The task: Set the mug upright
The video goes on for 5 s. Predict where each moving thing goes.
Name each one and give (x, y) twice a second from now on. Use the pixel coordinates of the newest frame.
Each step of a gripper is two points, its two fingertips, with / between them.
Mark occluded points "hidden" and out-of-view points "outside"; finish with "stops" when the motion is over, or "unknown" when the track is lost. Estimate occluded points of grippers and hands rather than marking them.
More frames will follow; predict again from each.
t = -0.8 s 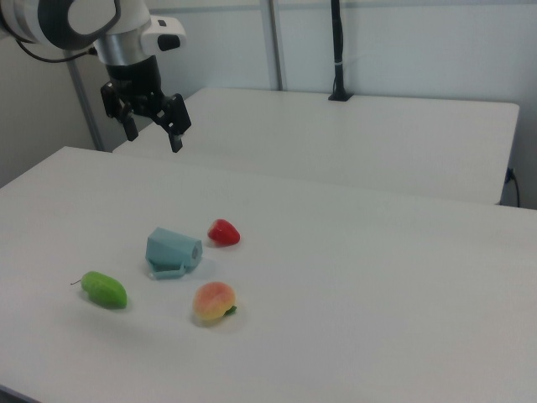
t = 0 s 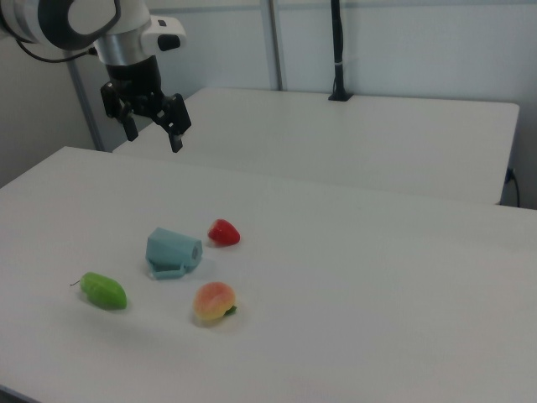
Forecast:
light blue faceted mug: (173, 252) (173, 252) (173, 252) (173, 252) (173, 252) (173, 252) (173, 252) (174, 252) (175, 251) (176, 250) (150, 227)
gripper: (178, 150)/(137, 140) (173, 153)/(132, 142) (147, 141)/(105, 131) (118, 138)/(78, 136) (114, 154)/(88, 156) (130, 189)/(112, 195) (144, 219)/(132, 229) (166, 234)/(154, 246) (181, 240)/(171, 251) (182, 244)/(178, 248) (158, 221)/(156, 221)

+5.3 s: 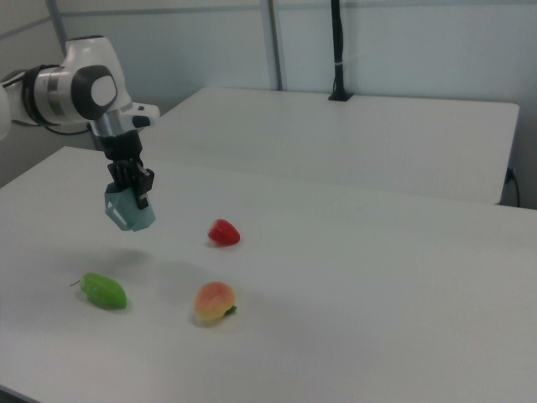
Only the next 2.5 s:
light blue faceted mug: (129, 207) (139, 214) (148, 221) (156, 227) stops
gripper: (145, 208)/(143, 207) (163, 222)/(160, 220) (172, 230)/(169, 228) (177, 231)/(160, 223) (174, 189)/(145, 177) (153, 157)/(125, 142)

